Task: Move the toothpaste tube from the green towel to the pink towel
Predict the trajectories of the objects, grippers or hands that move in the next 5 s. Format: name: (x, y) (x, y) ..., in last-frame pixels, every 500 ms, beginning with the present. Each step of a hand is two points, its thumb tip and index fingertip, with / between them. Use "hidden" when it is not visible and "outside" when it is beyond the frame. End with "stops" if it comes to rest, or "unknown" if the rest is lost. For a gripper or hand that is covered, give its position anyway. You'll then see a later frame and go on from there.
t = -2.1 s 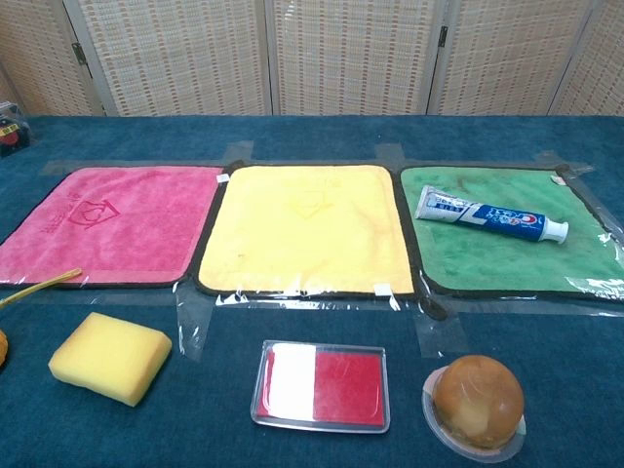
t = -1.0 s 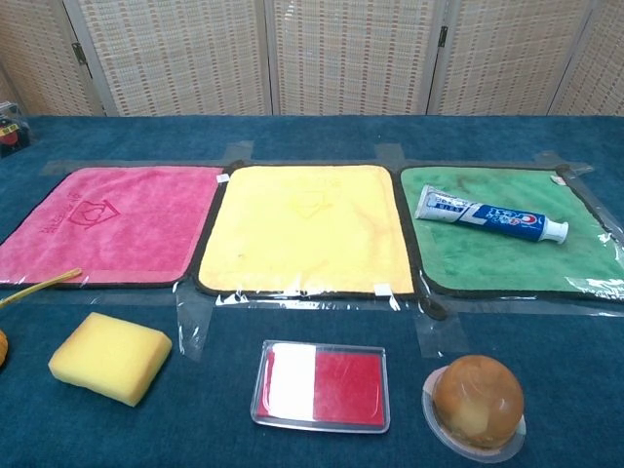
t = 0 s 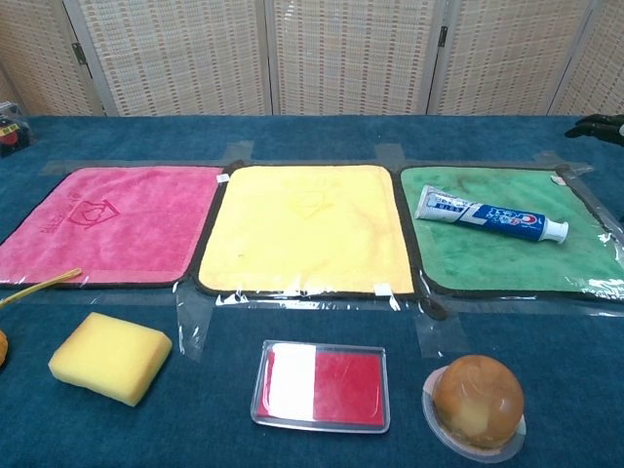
blue and white toothpaste tube: (488, 216) (485, 215) (440, 204) (410, 199) (413, 199) (413, 199) (405, 200) (376, 204) (357, 207) stops
right robot hand: (622, 218)/(566, 135) (565, 222)/(504, 149) (510, 223)/(452, 147) (426, 221)/(362, 142) (437, 194)/(371, 116) (460, 189)/(397, 122) (438, 209)/(372, 147) (385, 219)/(315, 150) (366, 216)/(297, 137) (410, 206)/(351, 127) (426, 213)/(379, 147)

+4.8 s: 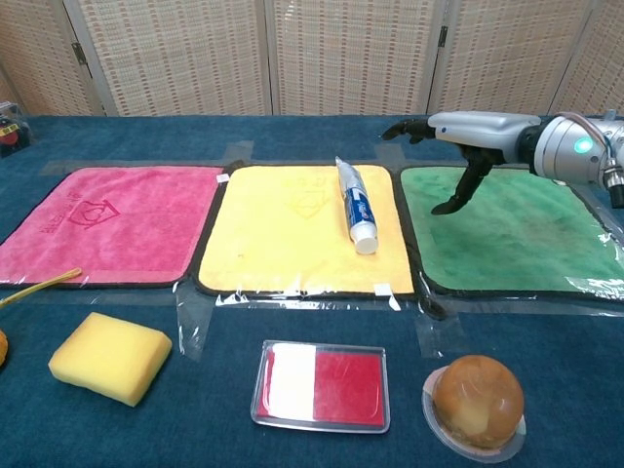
blue and white toothpaste tube: (357, 207) (357, 207) (357, 207) (357, 207) (344, 208) (314, 213) (293, 229) (293, 229) (286, 229) (256, 229) (243, 229)
right robot hand: (434, 211)/(383, 137) (413, 217)/(371, 162) (406, 219)/(363, 167) (412, 221)/(377, 189) (395, 225)/(361, 197) (352, 234)/(313, 201) (324, 232)/(280, 196) (389, 215)/(343, 177) (359, 254)/(311, 219) (322, 245)/(275, 210) (390, 182)/(338, 138)

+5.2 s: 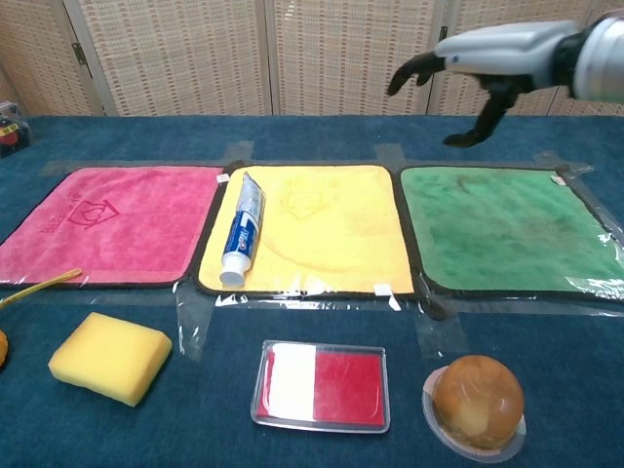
blue and white toothpaste tube: (243, 229) (243, 229) (243, 229) (243, 229) (243, 229) (215, 217) (178, 197) (163, 188) (167, 198) stops
left robot hand: outside (62, 151)/(136, 142) (182, 194)/(235, 209) (242, 222)/(279, 240) (244, 232)/(267, 252) (207, 216)/(223, 236) (167, 187)/(182, 207) (184, 163)/(210, 179) (200, 166)/(234, 161) (215, 168)/(241, 169) (223, 170)/(240, 177)
right robot hand: (446, 141)/(389, 94) (622, 112)/(574, 49) (622, 132)/(609, 68) outside outside outside outside outside outside outside outside

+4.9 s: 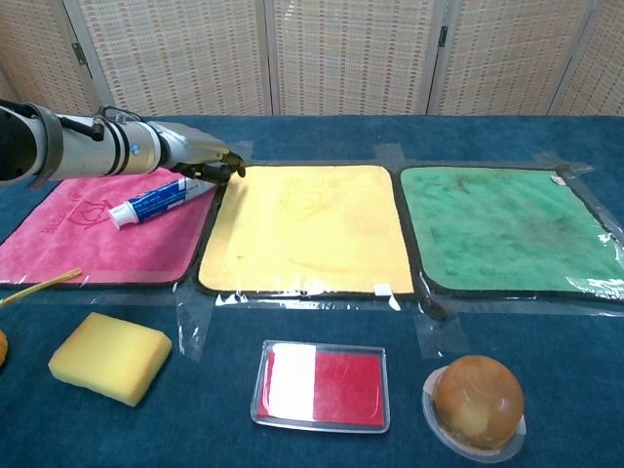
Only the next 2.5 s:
blue and white toothpaste tube: (167, 198) (158, 201) (129, 214) (124, 216) stops
left robot hand: (225, 170)/(243, 175) (216, 171)/(227, 181) (186, 167)/(197, 180) (135, 131)/(160, 131) (70, 113)/(104, 104) outside

